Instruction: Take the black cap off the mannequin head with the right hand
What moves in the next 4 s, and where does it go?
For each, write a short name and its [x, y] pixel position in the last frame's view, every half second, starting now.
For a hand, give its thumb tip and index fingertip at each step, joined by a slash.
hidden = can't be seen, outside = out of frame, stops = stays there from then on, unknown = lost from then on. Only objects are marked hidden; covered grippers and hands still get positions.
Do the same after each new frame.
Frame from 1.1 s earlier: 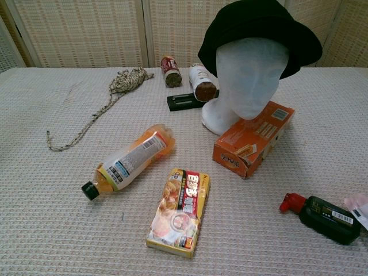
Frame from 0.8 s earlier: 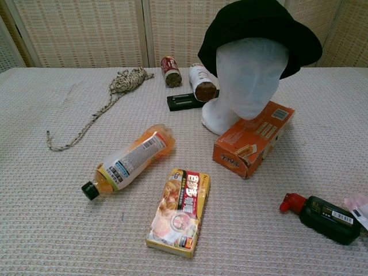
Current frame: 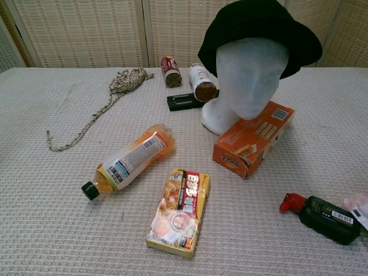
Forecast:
black bucket hat: [259, 38] [260, 38] [262, 39] [279, 32] [294, 26] [307, 37] [333, 57] [333, 85] [328, 114]
white foam mannequin head: [245, 76] [245, 76] [245, 75] [256, 70] [260, 70] [256, 72] stops
black robot hand: outside [300, 25]/[302, 67] [297, 23]/[300, 59] [320, 8]/[326, 24] outside outside outside outside outside

